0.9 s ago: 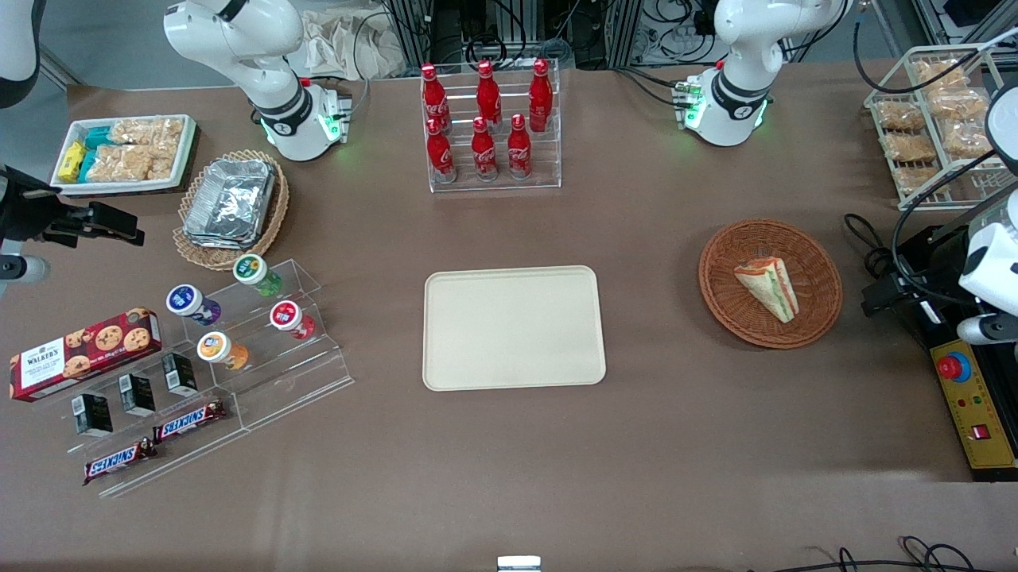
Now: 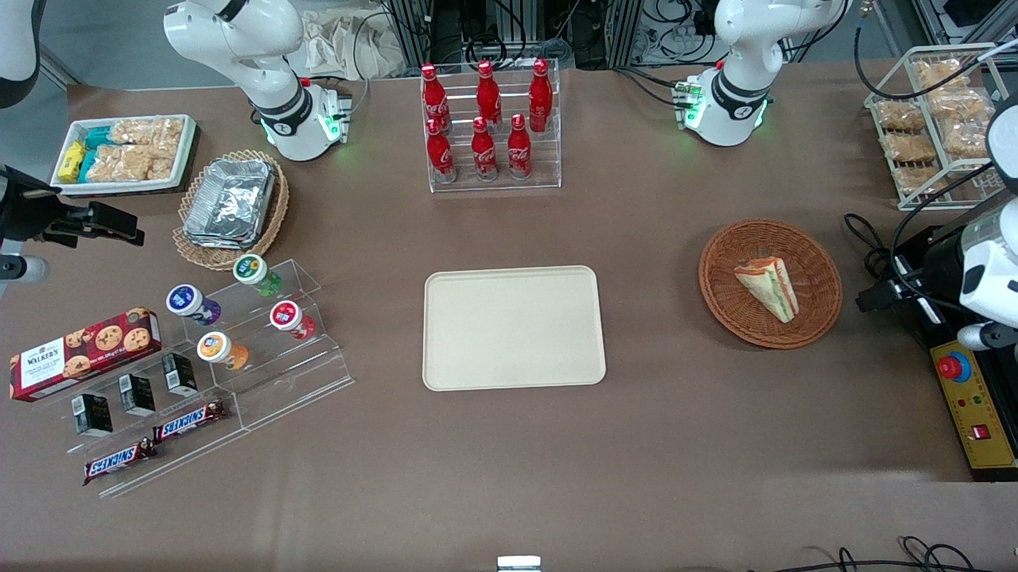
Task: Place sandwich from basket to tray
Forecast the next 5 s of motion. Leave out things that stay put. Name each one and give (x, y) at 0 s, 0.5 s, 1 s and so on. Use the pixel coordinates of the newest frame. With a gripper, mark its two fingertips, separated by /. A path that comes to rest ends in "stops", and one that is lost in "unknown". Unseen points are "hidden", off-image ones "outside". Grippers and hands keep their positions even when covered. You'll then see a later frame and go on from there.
triangular sandwich: (770, 286) (770, 286) (770, 286) (770, 286) (770, 286) (770, 286) (770, 286) (771, 287) (787, 278) (790, 276) (732, 312)
gripper: (860, 308)/(912, 291) (831, 309)/(861, 271) (805, 308)/(831, 272) (796, 303)/(820, 268) (782, 299)/(805, 267) (765, 290)/(788, 260) (755, 294)/(776, 268) (757, 290)/(767, 279) (778, 276)/(785, 267) (776, 268)/(788, 260) (724, 295)/(738, 293)

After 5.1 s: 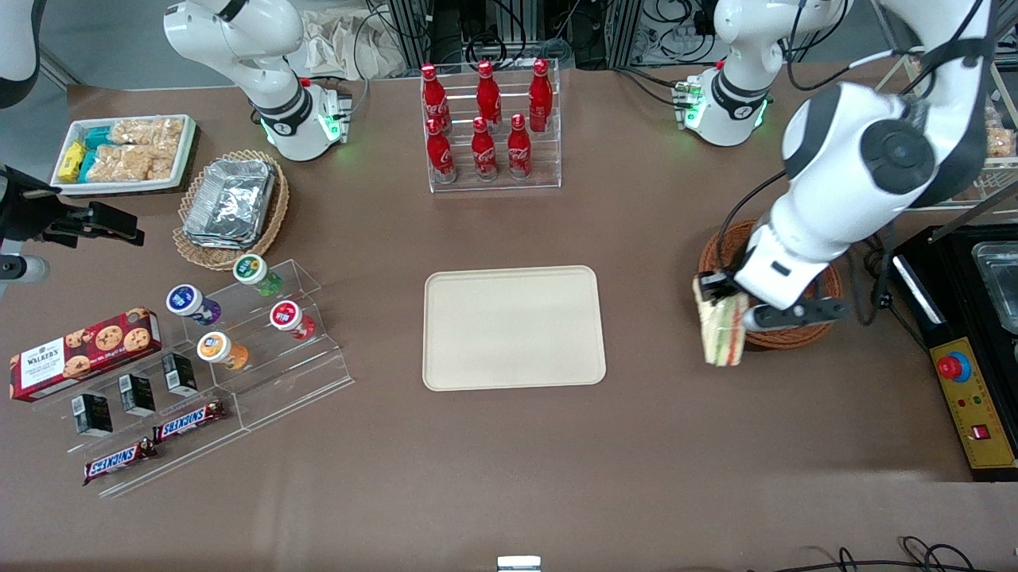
triangular sandwich: (721, 319) (662, 335) (608, 346) (580, 339) stops
gripper: (709, 303)/(723, 301) (630, 336)/(641, 334) (595, 334)/(605, 332) (564, 325)/(573, 324) (570, 331)/(579, 330) (564, 335)/(593, 330) (559, 340)/(601, 333) (574, 338)/(618, 329) (669, 339)/(720, 330) (792, 334)/(853, 324) (860, 325)/(921, 309)

